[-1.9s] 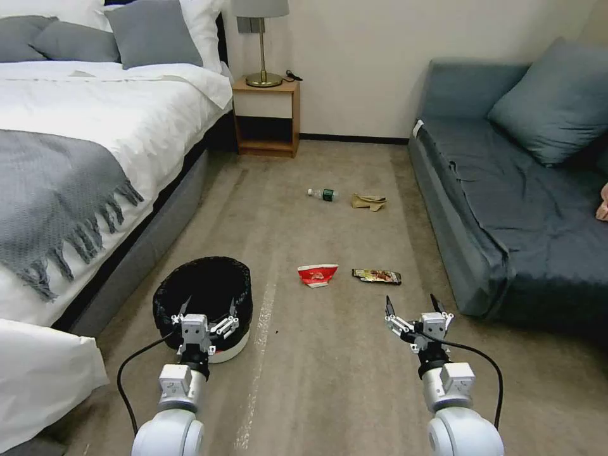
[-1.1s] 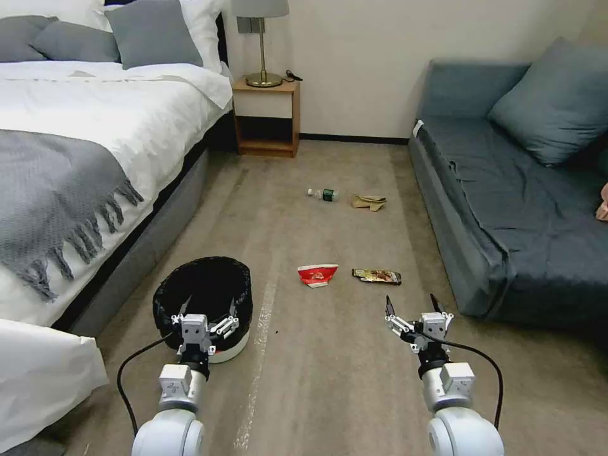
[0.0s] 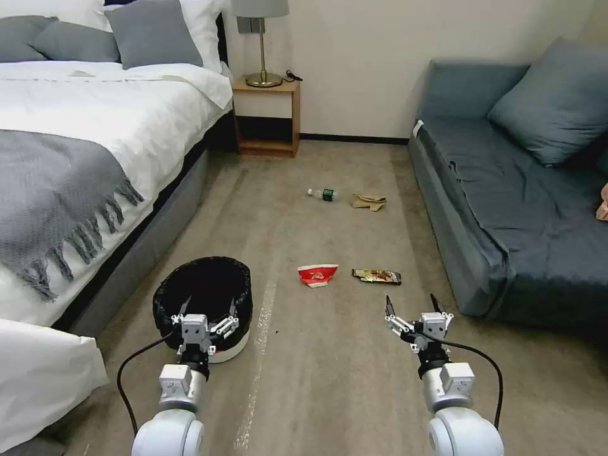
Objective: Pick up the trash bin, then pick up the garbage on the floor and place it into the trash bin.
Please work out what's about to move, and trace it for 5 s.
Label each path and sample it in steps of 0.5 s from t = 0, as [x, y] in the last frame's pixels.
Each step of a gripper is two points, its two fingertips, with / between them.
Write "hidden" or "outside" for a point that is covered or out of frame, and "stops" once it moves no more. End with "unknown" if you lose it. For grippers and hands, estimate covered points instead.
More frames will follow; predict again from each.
robot's left gripper: [191, 301]/[234, 303] [189, 293]/[231, 293] [184, 252]/[225, 248] [180, 238]/[222, 235] [181, 242]/[223, 240] [157, 253]/[199, 250] [149, 276]/[189, 272] [147, 284]/[185, 280] [145, 289]/[184, 285] [144, 294]/[181, 288] [155, 300]/[179, 295]
robot's right gripper: [432, 298]/[389, 300] [447, 300]/[402, 300] [518, 312]/[465, 302] [521, 299]/[469, 292] [514, 307]/[464, 300] [509, 316]/[460, 309] [498, 322]/[450, 316] [487, 327]/[442, 322] [480, 329]/[435, 324] [471, 329]/[428, 326] [464, 331]/[421, 328]

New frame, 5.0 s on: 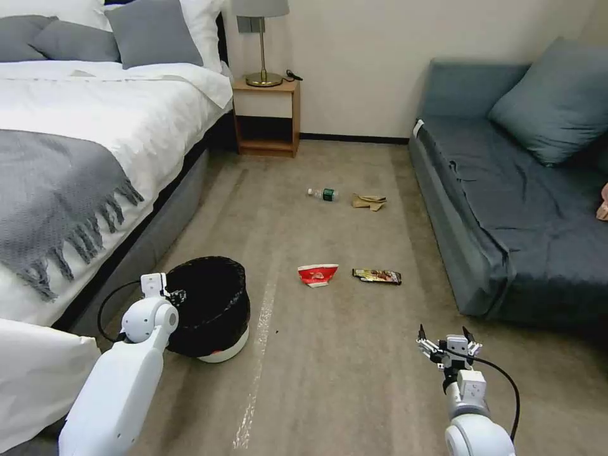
trash bin with black liner: [200, 309] [205, 309] [211, 303] [207, 289] [205, 280] [198, 278] [193, 282] [193, 286] [198, 286] stops
red and white wrapper: [317, 275] [317, 275] [317, 275] [317, 275] [317, 275] [317, 275] [317, 275] [317, 275] [317, 276] [318, 280] [319, 289]
yellow and brown snack wrapper: [377, 276] [377, 276] [377, 276] [377, 276] [377, 276] [377, 276] [377, 276] [377, 276] [377, 277] [379, 282] [381, 290]
robot's left gripper: [155, 300]/[179, 295] [166, 298]/[174, 297] [172, 290]/[175, 290] [166, 270]/[168, 270] [161, 259]/[163, 259] [153, 254]/[155, 254] [143, 263]/[146, 263] [145, 266]/[147, 266] [154, 266]/[156, 266] stops
robot's right gripper: [464, 331]/[421, 328] [459, 332]/[417, 329] [454, 329]/[413, 326] [453, 320]/[412, 317] [458, 324]/[416, 320] [468, 333]/[424, 328] [466, 334]/[422, 329] [476, 333]/[431, 329] stops

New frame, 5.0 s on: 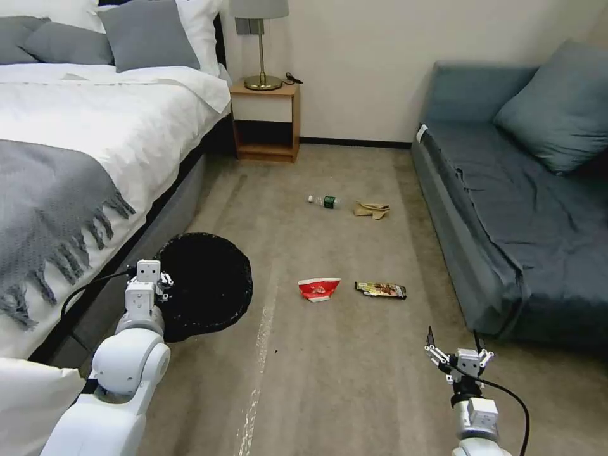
trash bin with black liner: [200, 286] [202, 288] [202, 289] [201, 289] [201, 290] [204, 294] [208, 298] [213, 304] [220, 309] stops
red and white wrapper: [319, 289] [319, 304] [320, 321] [321, 347] [322, 377] [322, 386] [323, 390] stops
yellow and brown snack wrapper: [381, 290] [384, 305] [388, 322] [394, 346] [401, 374] [403, 383] [404, 386] stops
robot's left gripper: [157, 266]/[159, 266] [159, 267]/[161, 267] [158, 268]/[160, 268] [158, 269]/[160, 269] [158, 270]/[160, 270] [158, 273]/[160, 273] [164, 276]/[166, 276] [172, 288]/[174, 288] [184, 289]/[186, 289] [193, 292]/[195, 292] [186, 289]/[188, 289]
robot's right gripper: [475, 334]/[431, 330] [475, 337]/[431, 333] [474, 339]/[430, 336] [472, 341]/[428, 338] [470, 343]/[427, 340] [464, 343]/[422, 343] [465, 335]/[424, 341] [426, 323]/[390, 334] [418, 314]/[382, 325] [404, 326]/[378, 351] [353, 365]/[340, 403]

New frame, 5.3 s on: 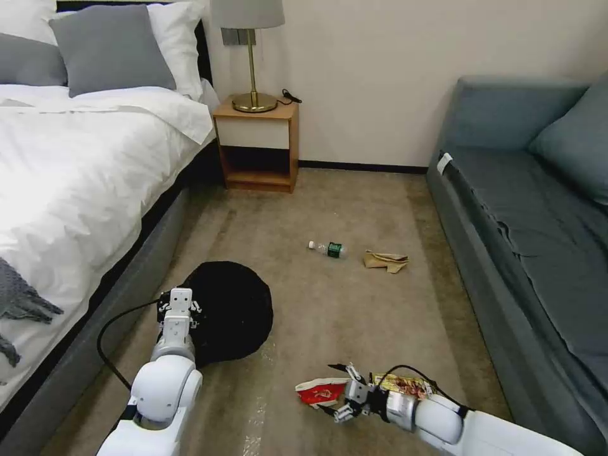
trash bin with black liner: [221, 313] [223, 314] [223, 310] [224, 310] [224, 313] [223, 316] [226, 318] [227, 317] [226, 314] [227, 307] [240, 307]
red and white wrapper: [323, 391] [323, 391] [323, 391] [322, 388] [319, 380] [320, 362] [329, 325] [319, 275] [277, 236] [259, 260] [254, 283]
robot's left gripper: [184, 293]/[186, 293] [184, 292]/[186, 292] [181, 291]/[183, 291] [184, 291]/[186, 291] [183, 294]/[185, 294] [182, 295]/[184, 295] [187, 297]/[188, 297] [193, 300]/[195, 300] [189, 294]/[191, 294] [190, 286]/[192, 286] [204, 286]/[205, 286]
robot's right gripper: [332, 367]/[321, 406] [322, 365]/[312, 403] [327, 371]/[319, 407] [322, 376]/[318, 397] [318, 375]/[318, 377] [320, 364]/[320, 365] [332, 321]/[332, 321] [326, 264]/[326, 264] [281, 236]/[281, 236] [261, 266]/[261, 266] [255, 285]/[255, 285]

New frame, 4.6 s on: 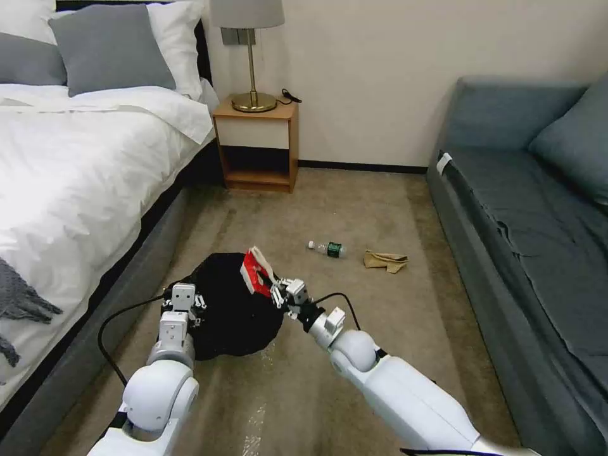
trash bin with black liner: [229, 306] [242, 307] [241, 310] [241, 311] [236, 310] [234, 315] stops
red and white wrapper: [258, 273] [253, 285] [233, 323] [230, 332] [226, 331] stops
robot's left gripper: [191, 285]/[193, 285] [205, 286]/[206, 287] [204, 291]/[205, 291] [204, 290]/[206, 290] [195, 287]/[197, 287] [197, 296]/[199, 296] stops
robot's right gripper: [260, 273]/[260, 273] [255, 286]/[254, 288] [259, 287]/[243, 304] [277, 276]/[250, 303] [324, 249]/[296, 274] [400, 254]/[372, 280] [436, 289]/[416, 321] [425, 346]/[418, 381] [422, 368]/[417, 404] stops

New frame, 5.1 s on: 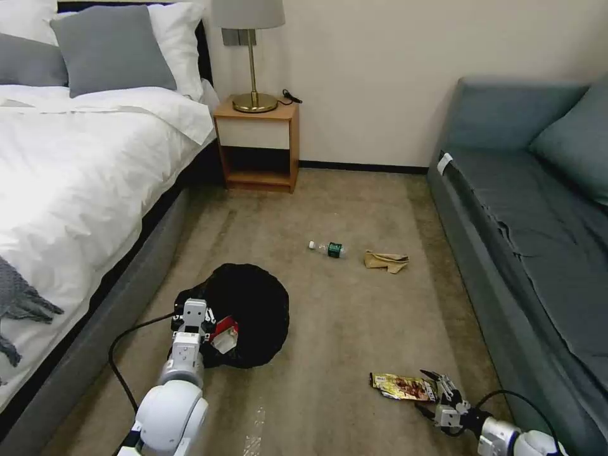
trash bin with black liner: [236, 316] [235, 318] [235, 319] [235, 319] [235, 320] [235, 322] [238, 318] [241, 314] [242, 310] [246, 308] [253, 307]
red and white wrapper: [223, 335] [223, 337] [223, 338] [223, 338] [223, 339] [225, 340] [227, 337] [230, 333] [231, 329] [235, 326] [243, 325]
yellow and brown snack wrapper: [405, 388] [405, 388] [404, 385] [403, 385] [405, 387] [409, 379] [409, 335] [391, 290] [344, 257] [298, 265] [274, 283]
robot's left gripper: [201, 296]/[202, 297] [201, 298]/[202, 298] [199, 298]/[201, 298] [199, 301]/[201, 301] [199, 301]/[201, 301] [199, 302]/[201, 302] [200, 302]/[201, 302] [206, 294]/[207, 294] [205, 290]/[207, 290] [210, 288]/[211, 288] [218, 286]/[220, 286]
robot's right gripper: [425, 371]/[420, 405] [425, 369]/[420, 402] [423, 368]/[419, 391] [419, 381]/[418, 386] [422, 386]/[422, 386] [424, 380]/[424, 380] [424, 342]/[424, 342] [423, 292]/[423, 292] [359, 256]/[358, 256] [316, 276]/[316, 276] [283, 300]/[283, 300]

